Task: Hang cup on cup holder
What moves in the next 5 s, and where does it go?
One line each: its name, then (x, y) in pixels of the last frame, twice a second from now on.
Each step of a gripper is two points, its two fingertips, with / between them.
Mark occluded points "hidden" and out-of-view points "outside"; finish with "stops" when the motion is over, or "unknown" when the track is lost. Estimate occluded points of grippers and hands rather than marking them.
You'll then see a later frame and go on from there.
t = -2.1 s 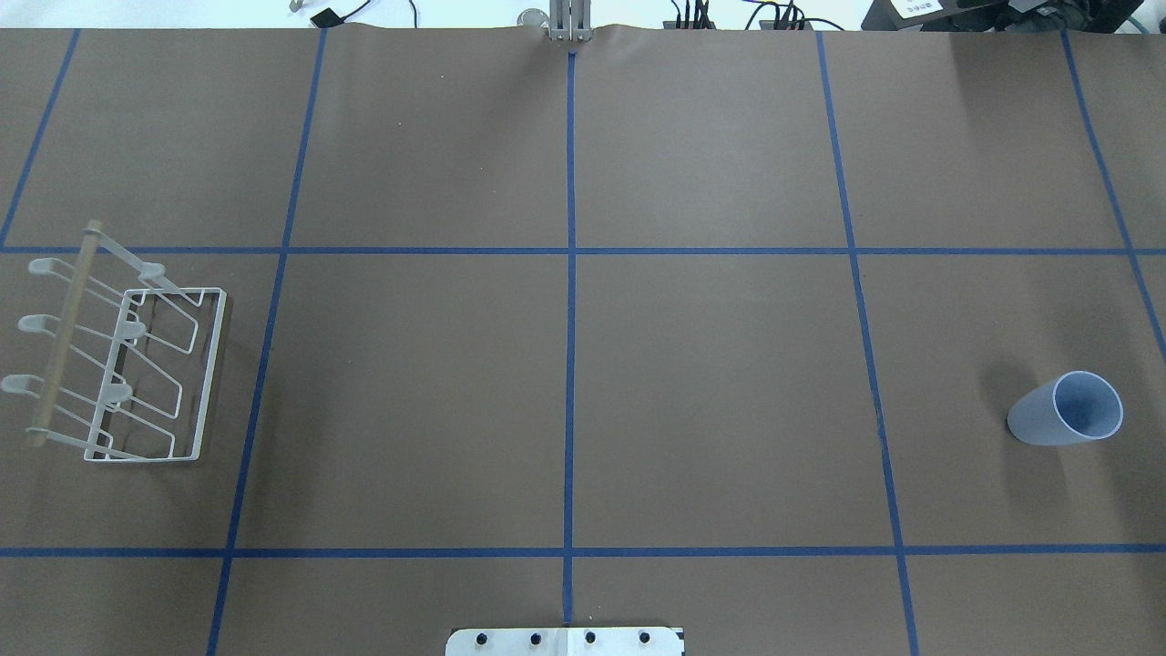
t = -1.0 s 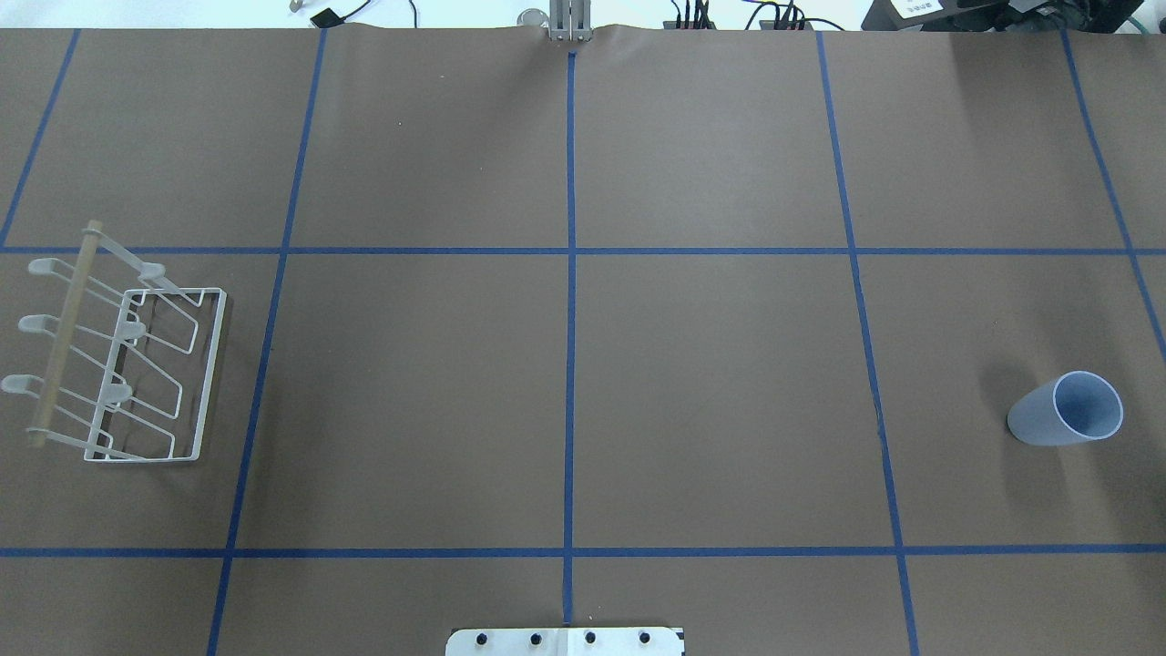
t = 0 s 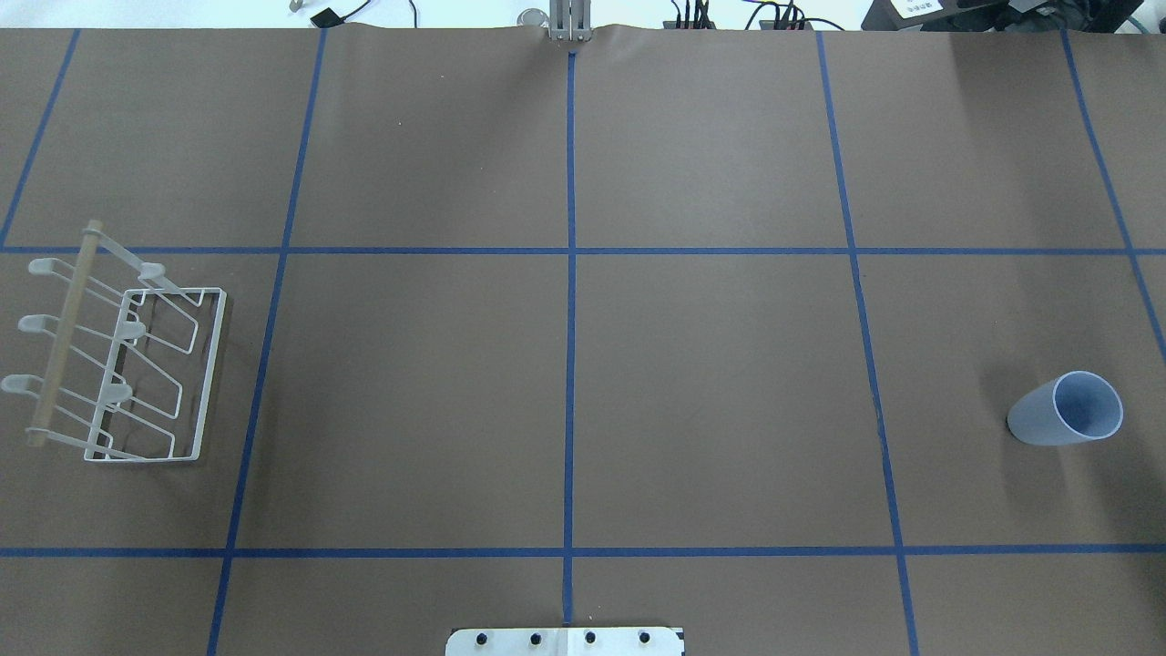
light blue cup: (1066, 408) (1066, 408) (1066, 408) (1063, 403) (1032, 365) (961, 278) (890, 192) (821, 168) (740, 205) (656, 257) (610, 286)
robot's left gripper: outside outside outside outside outside outside outside (114, 112)/(160, 107) (263, 165)/(298, 117) (373, 254)/(404, 189) (427, 305)/(455, 228)
robot's right gripper: outside (1116, 364)/outside (1083, 393)/(1144, 382) (1089, 398)/(1098, 396) (1080, 366)/(1083, 365) (1004, 262)/(1007, 261) (922, 181)/(924, 181) (856, 163)/(858, 163) (774, 206)/(775, 206) (688, 258)/(688, 257) (619, 300)/(619, 300)

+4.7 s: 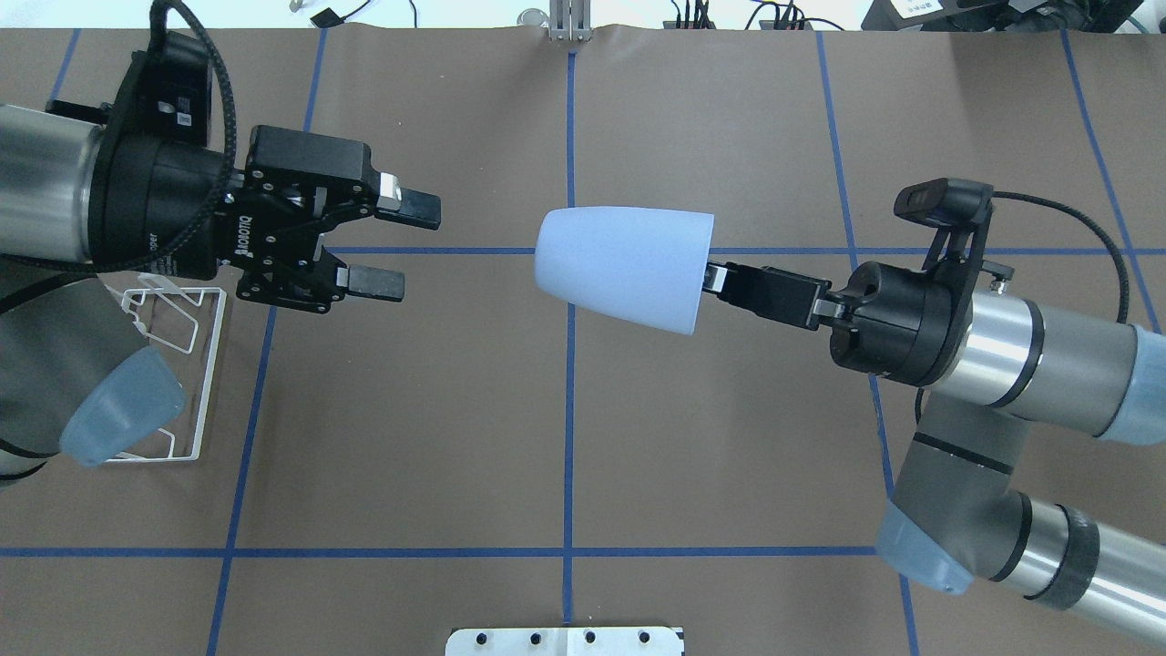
light blue cup: (627, 266) (595, 304) (566, 328) (550, 338) (534, 350) (532, 351) (530, 352) (529, 339) (513, 295) (443, 239) (358, 176)
robot's left gripper: (411, 288)/(442, 220) (435, 310)/(461, 228) (443, 321)/(471, 236) (453, 343)/(480, 262) (459, 352)/(486, 271) (466, 347)/(489, 277) (473, 340)/(489, 285) (474, 333)/(489, 278) (467, 294)/(477, 233) (416, 223)/(422, 158) (316, 174)/(337, 120)
robot's right gripper: (651, 274)/(651, 274) (611, 318)/(611, 317) (605, 324)/(605, 323) (590, 331)/(589, 330) (576, 346)/(575, 345) (570, 350)/(569, 349) (569, 350)/(568, 349) (611, 351)/(599, 339) (716, 348)/(697, 335) (809, 273)/(816, 277) (927, 195)/(963, 214)

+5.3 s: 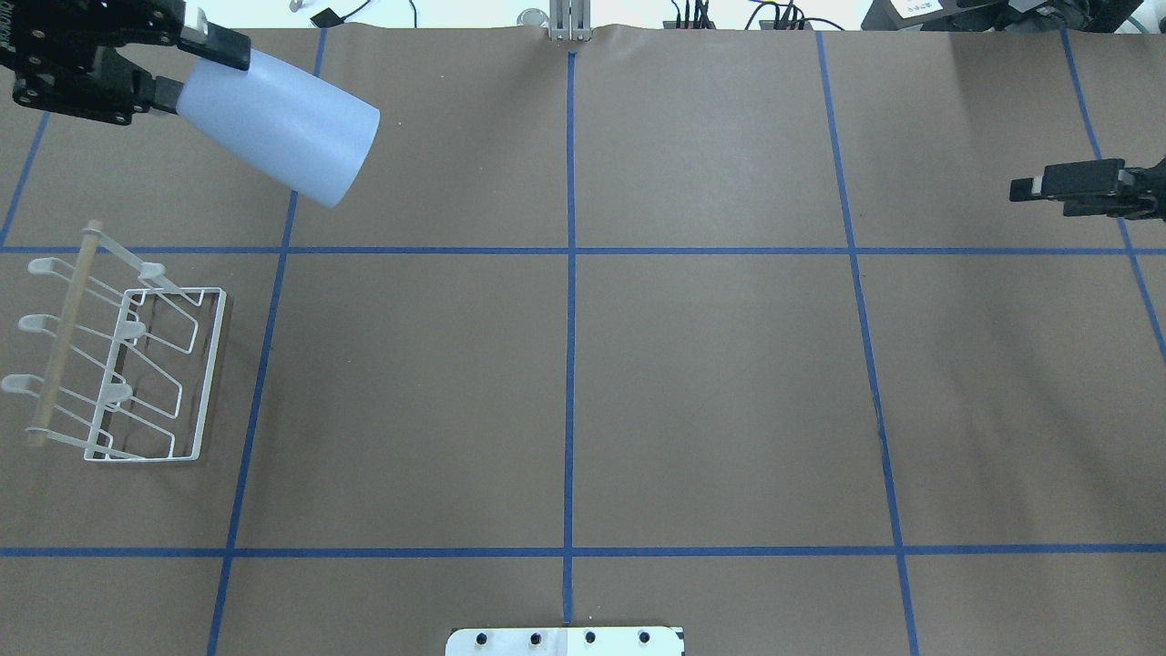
light blue cup: (279, 124) (220, 119) (162, 119) (125, 204) (87, 244) (102, 258) (122, 270) (132, 261) (154, 268) (169, 276) (174, 283)
robot's left gripper: (234, 116)/(259, 66) (150, 83)/(181, 51) (112, 80)/(154, 68) (80, 168)/(134, 175) (32, 204)/(93, 217) (65, 228)/(124, 242) (73, 229)/(131, 244) (87, 218)/(145, 232) (113, 223)/(167, 236) (129, 237)/(182, 249) (134, 246)/(186, 258)
robot's right gripper: (1012, 193)/(1062, 205) (1131, 233)/outside outside outside outside stops

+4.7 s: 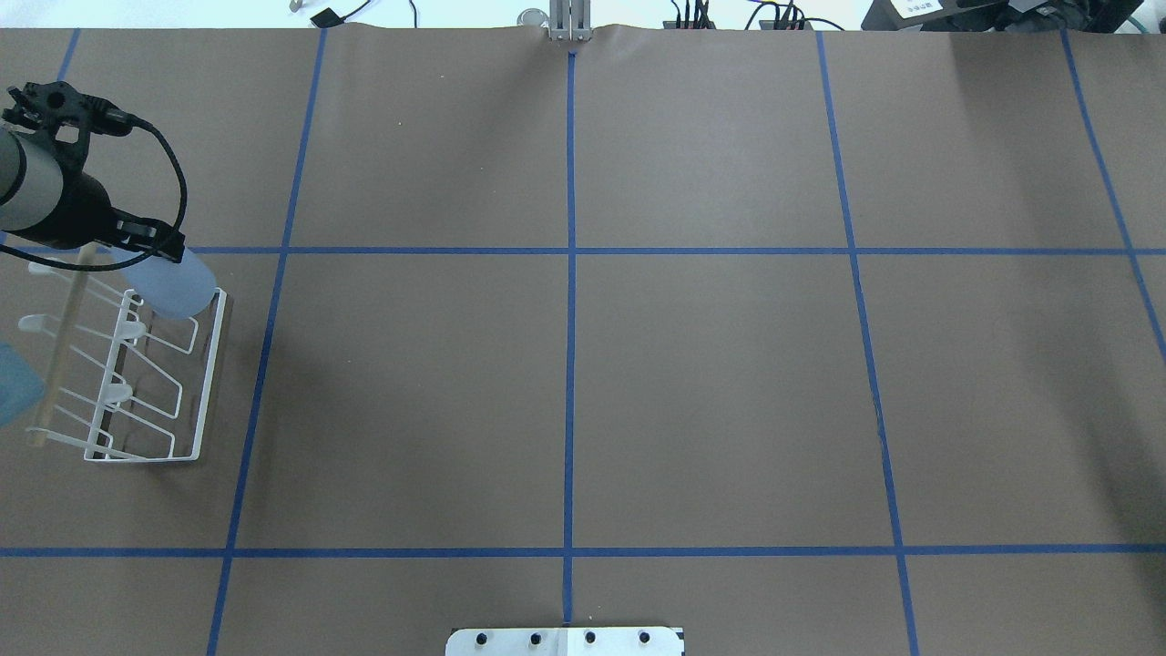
robot's left gripper: (130, 241)/(183, 253) (135, 248)/(187, 260) (124, 238)/(197, 255) (42, 187)/(119, 211) outside outside outside outside outside stops

